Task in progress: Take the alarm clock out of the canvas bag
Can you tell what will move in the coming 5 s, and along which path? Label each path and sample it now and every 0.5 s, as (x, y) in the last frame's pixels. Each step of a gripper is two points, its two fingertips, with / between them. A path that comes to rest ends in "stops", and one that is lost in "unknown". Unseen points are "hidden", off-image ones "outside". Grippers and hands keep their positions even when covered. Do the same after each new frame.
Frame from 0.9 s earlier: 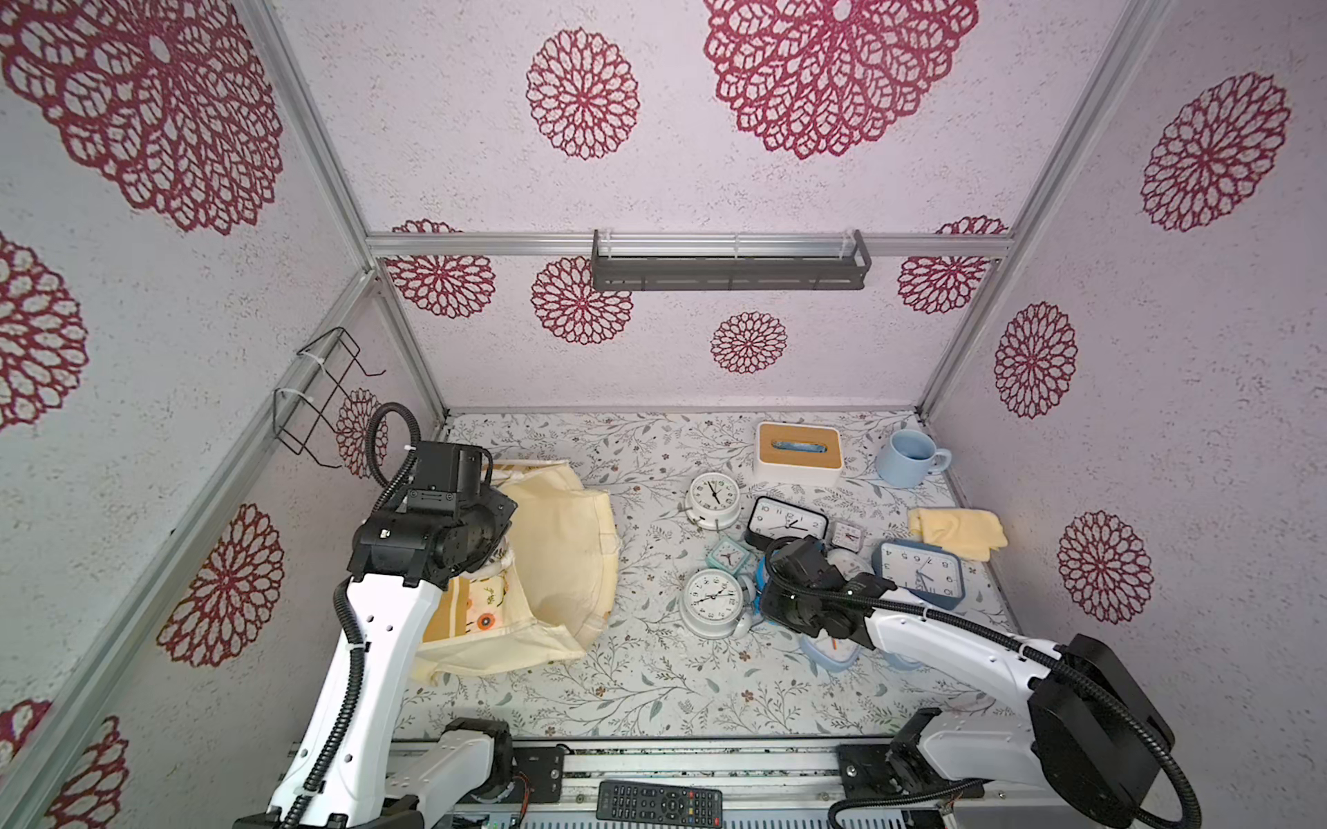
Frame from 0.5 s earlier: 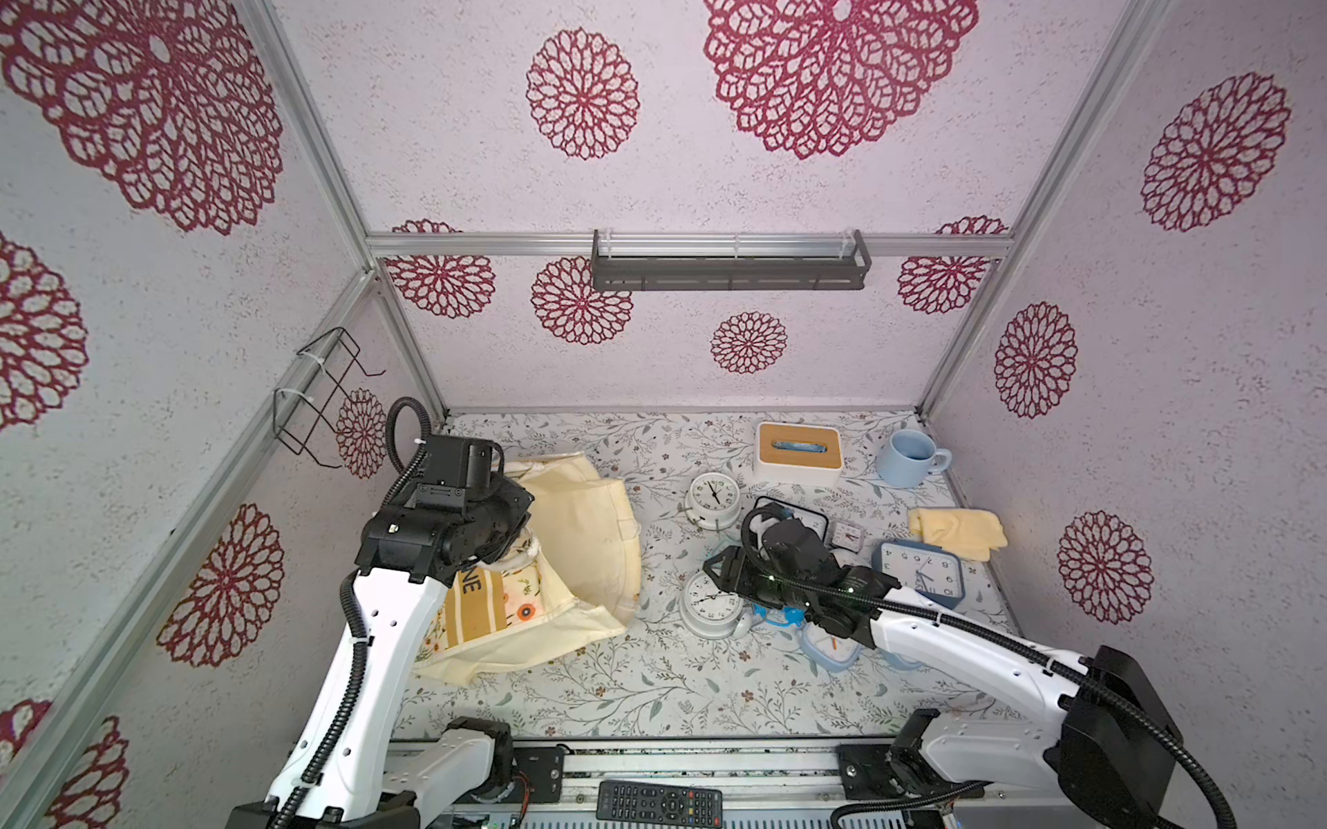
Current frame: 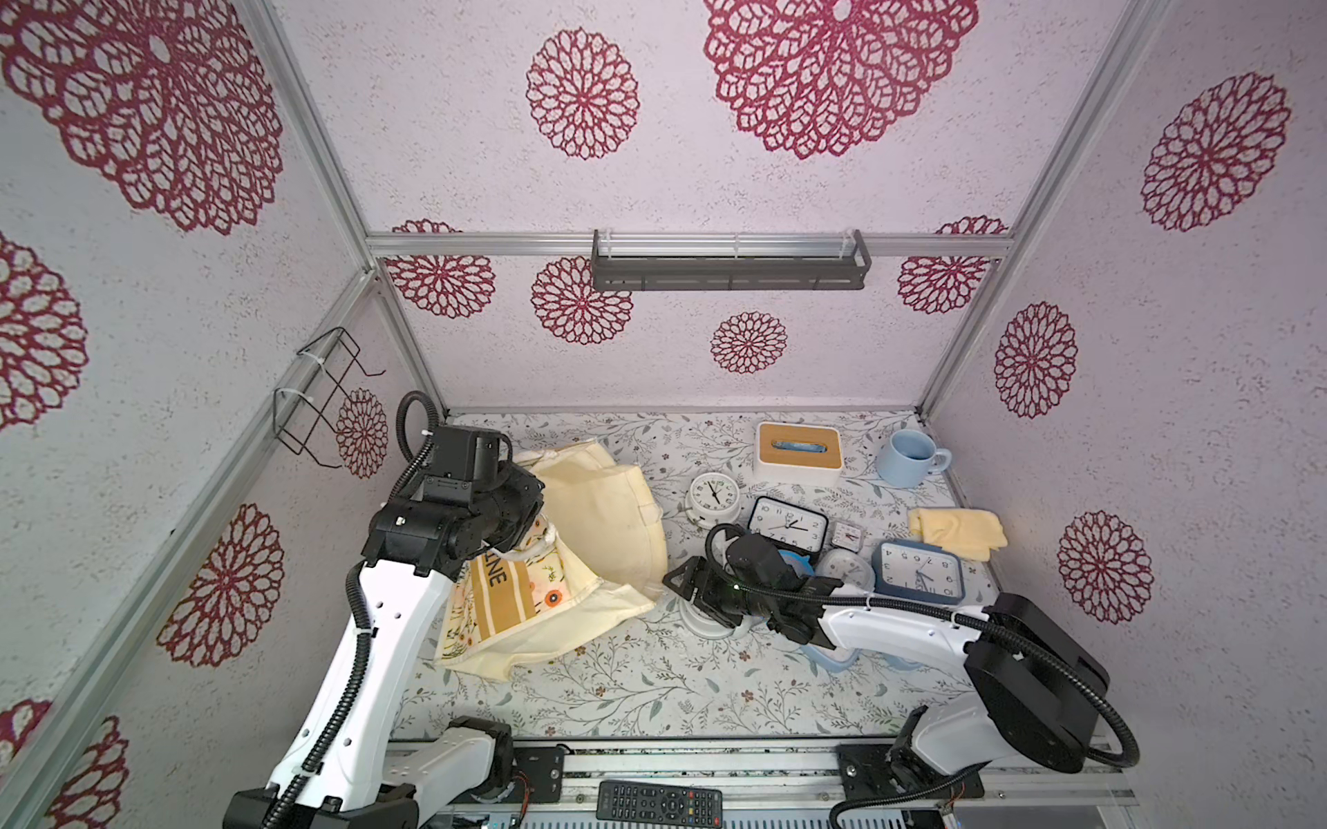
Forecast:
cream canvas bag: (554, 562) (564, 555) (586, 537) (608, 518) (624, 513) (638, 509) stops
robot's left gripper: (540, 498)/(541, 496) (547, 494)/(548, 492) (552, 496)/(554, 494) (563, 500)/(564, 498) (576, 498)/(578, 496) (588, 487)/(591, 484) (585, 483)/(599, 470) (524, 471)/(556, 449) (386, 499)/(440, 465) (391, 569)/(441, 534) (457, 525)/(507, 508)
robot's right gripper: (664, 581)/(692, 601) (645, 568)/(650, 573) (651, 507)/(654, 507) (667, 507)/(670, 507) (679, 505)/(682, 505) (695, 512)/(698, 512) (706, 509)/(715, 509) (689, 494)/(732, 488) (812, 438)/(878, 433) (908, 538)/(967, 561) (887, 535)/(941, 554)

